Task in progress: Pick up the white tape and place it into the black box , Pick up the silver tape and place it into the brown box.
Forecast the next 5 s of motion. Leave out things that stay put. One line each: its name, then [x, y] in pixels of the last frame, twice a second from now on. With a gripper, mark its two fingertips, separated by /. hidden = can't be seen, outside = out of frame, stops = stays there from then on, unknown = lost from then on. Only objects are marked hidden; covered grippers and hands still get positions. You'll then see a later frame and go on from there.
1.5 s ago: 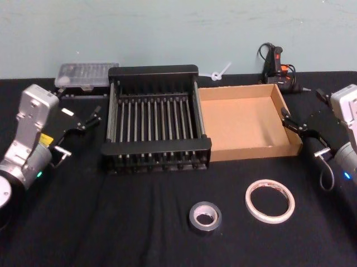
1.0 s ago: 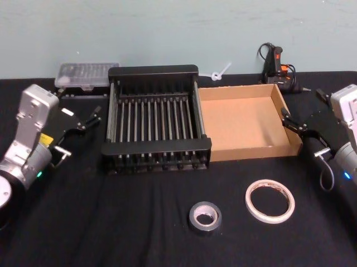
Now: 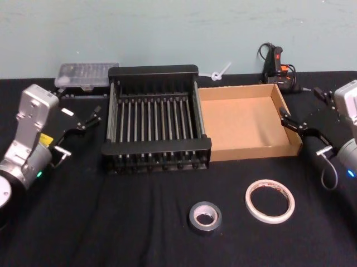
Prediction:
robot's right gripper: [281, 107]/[313, 90] [277, 118]/[307, 100] [272, 154]/[298, 135] [270, 187]/[293, 167] [268, 197]/[291, 177] [267, 196]/[290, 177] [267, 194]/[290, 175] [265, 193]/[288, 174] [264, 194]/[286, 175] stops

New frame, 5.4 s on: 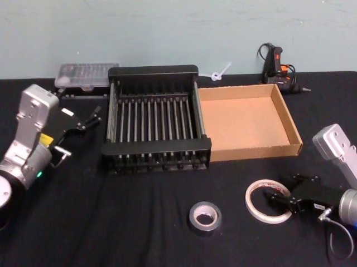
white tape roll: [270, 201] [267, 203] [267, 202] [265, 188] [256, 156] [241, 127] [219, 108] [197, 104] [185, 105] [179, 121] [173, 130]
robot's right gripper: [267, 191]/[282, 179] [274, 187]/[278, 184] [275, 186]/[278, 184] [273, 177]/[275, 175] [270, 138]/[273, 136] [250, 109]/[253, 106] [227, 91]/[230, 89] [204, 86]/[206, 84] [190, 89]/[192, 86] [189, 89]/[193, 85] [183, 94]/[197, 80]

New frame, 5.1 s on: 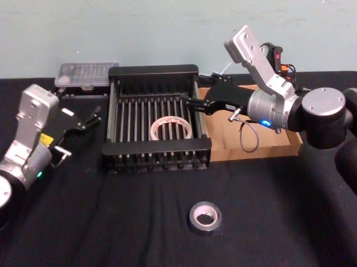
robot's right gripper: [183, 95]/[198, 79] [187, 94]/[210, 73] [221, 106]/[244, 84] [229, 157]/[249, 132] [214, 195]/[231, 168] [208, 211]/[223, 183] [204, 214]/[219, 187] [201, 217]/[216, 190] [201, 217]/[216, 190] [203, 212]/[213, 194] [208, 206]/[211, 200]

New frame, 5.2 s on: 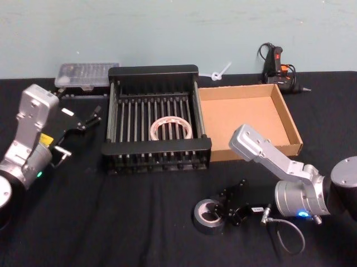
silver tape roll: [210, 216] [223, 185] [233, 160] [239, 144] [245, 128] [248, 122] [247, 126] stops
robot's right gripper: [208, 205]/[211, 200] [216, 187]/[219, 182] [240, 139]/[244, 135] [252, 117]/[256, 114] [252, 110]/[257, 108] [252, 111]/[257, 108] [245, 115]/[262, 104] [241, 118]/[266, 102] [249, 102]/[278, 89] [266, 112]/[299, 98] [275, 120]/[309, 107]

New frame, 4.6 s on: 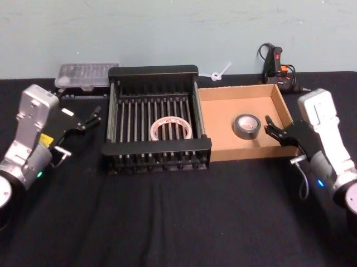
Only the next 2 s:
robot's right gripper: [269, 116]/[302, 103] [275, 120]/[308, 107] stops

